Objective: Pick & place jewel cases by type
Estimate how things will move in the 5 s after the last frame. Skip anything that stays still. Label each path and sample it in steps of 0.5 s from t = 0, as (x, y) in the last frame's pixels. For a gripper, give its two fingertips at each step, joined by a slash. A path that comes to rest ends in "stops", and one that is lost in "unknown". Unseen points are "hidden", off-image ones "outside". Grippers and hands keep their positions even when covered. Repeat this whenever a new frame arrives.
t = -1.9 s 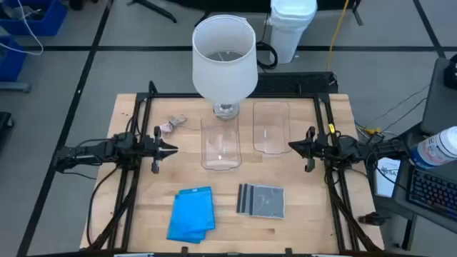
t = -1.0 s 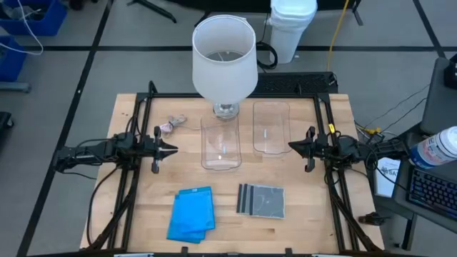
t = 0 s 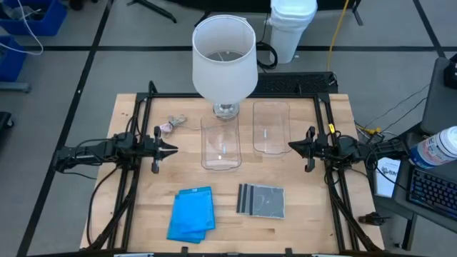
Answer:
robot's left gripper: (179, 149)/(179, 151) (179, 149)/(179, 151) (179, 149)/(179, 151) (179, 149)/(179, 151) (179, 149)/(179, 151) (179, 149)/(179, 151) (179, 148)/(179, 151) (179, 146)/(179, 149) (180, 146)/(180, 148) (210, 155)/(210, 155) (235, 180)/(234, 181)
robot's right gripper: (287, 145)/(287, 145) (287, 145)/(287, 145) (287, 145)/(287, 145) (287, 145)/(287, 145) (287, 145)/(287, 145) (287, 145)/(287, 145) (287, 145)/(287, 145) (287, 145)/(287, 145) (287, 145)/(287, 145) (287, 145)/(287, 145) (290, 154)/(290, 154)

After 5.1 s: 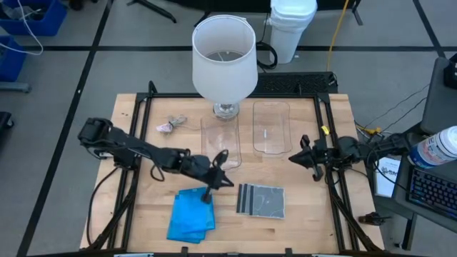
robot's left gripper: (235, 185)/(235, 186) (230, 195)/(230, 195) (223, 202)/(223, 203) (222, 202)/(222, 204) (227, 203)/(227, 204) (232, 203)/(232, 203) (241, 206)/(241, 207) (249, 203)/(249, 203) (249, 199)/(249, 200) stops
robot's right gripper: (290, 158)/(290, 158) (290, 175)/(290, 175) (292, 196)/(292, 195) (293, 199)/(295, 197) (289, 194)/(291, 191) (283, 193)/(286, 189) stops

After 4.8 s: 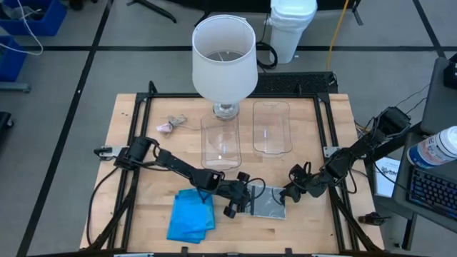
black CD jewel case: (268, 202) (268, 202) (269, 203) (269, 204) (268, 205) (266, 207) (268, 172) (268, 143) (269, 130) (270, 131) (267, 136)
black CD jewel case: (262, 201) (262, 201) (263, 200) (262, 193) (262, 176) (262, 172) stops
robot's left gripper: (251, 200)/(251, 200) (251, 199)/(251, 200) (252, 199)/(252, 200) (252, 199)/(251, 201) (248, 202)/(247, 203) (234, 207)/(233, 208) (222, 198)/(222, 200) (218, 188)/(217, 190) stops
robot's right gripper: (280, 193)/(283, 188) (281, 195)/(284, 192) (276, 200)/(279, 197) (277, 200)/(278, 198) (275, 202)/(275, 201) (275, 204)/(275, 203) (275, 175)/(274, 174) (279, 136)/(279, 135) (275, 126)/(275, 126) (277, 127)/(278, 126) (271, 130)/(272, 130)

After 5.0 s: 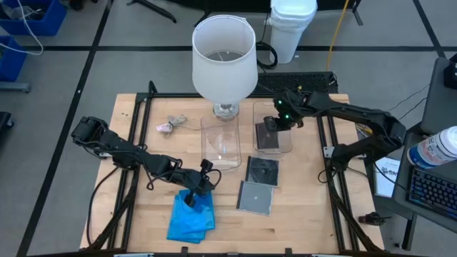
robot's left gripper: (216, 187)/(215, 188) (215, 187)/(214, 188) (215, 187)/(214, 188) (215, 187)/(214, 188) (217, 186)/(217, 187) (216, 184)/(215, 185) (190, 198)/(189, 199) (177, 213)/(176, 215) (169, 222)/(168, 223) (174, 220)/(173, 220) (175, 219)/(174, 219)
robot's right gripper: (271, 130)/(272, 130) (269, 132)/(270, 132) (270, 133)/(274, 132) (273, 130)/(279, 125) (280, 126)/(286, 120) (267, 155)/(268, 147) (242, 203)/(241, 199) (220, 219)/(220, 218) (215, 218)/(219, 210) (215, 215)/(220, 210) (212, 212)/(217, 207)

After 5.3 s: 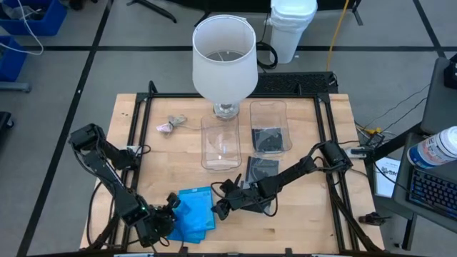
blue Blu-ray case: (196, 209) (195, 209) (194, 209) (196, 208) (199, 208) (199, 209) (201, 205) (204, 188) (209, 165) (214, 143) (216, 139)
robot's left gripper: (178, 219)/(178, 219) (178, 219)/(178, 219) (176, 217)/(176, 218) (180, 212)/(180, 214) (185, 213)/(184, 214) (187, 215)/(186, 217) (177, 226)/(176, 227) (175, 219)/(174, 220) (182, 209)/(181, 210) (184, 206)/(183, 207) (182, 204)/(181, 206)
robot's right gripper: (211, 208)/(216, 203) (210, 213)/(216, 207) (207, 215)/(213, 210) (208, 216)/(213, 210) (208, 215)/(212, 210) (209, 218)/(210, 217) (212, 218)/(212, 217) (220, 184)/(220, 182) (219, 148)/(220, 147) (225, 141)/(226, 140) (223, 146)/(224, 146)

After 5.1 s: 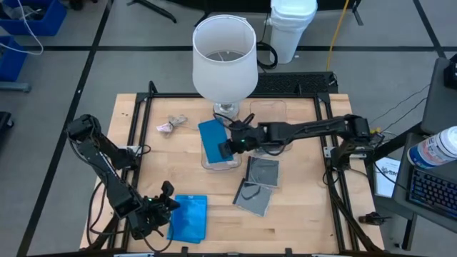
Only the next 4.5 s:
blue Blu-ray case: (216, 141) (217, 143) (216, 148) (218, 148) (218, 148) (220, 149) stops
robot's left gripper: (181, 205)/(181, 206) (179, 208)/(178, 209) (177, 210)/(176, 211) (177, 210)/(176, 212) (176, 210)/(176, 212) (177, 211)/(176, 212) (189, 206)/(189, 208) (219, 203)/(219, 203) (242, 207)/(242, 207) (242, 186)/(242, 186)
robot's right gripper: (222, 147)/(223, 147) (221, 149)/(222, 149) (221, 155)/(222, 155) (219, 151)/(223, 151) (221, 153)/(226, 152) (228, 145)/(233, 142) (246, 158)/(249, 152) (258, 184)/(258, 184) (272, 201)/(272, 201) (280, 199)/(280, 199)

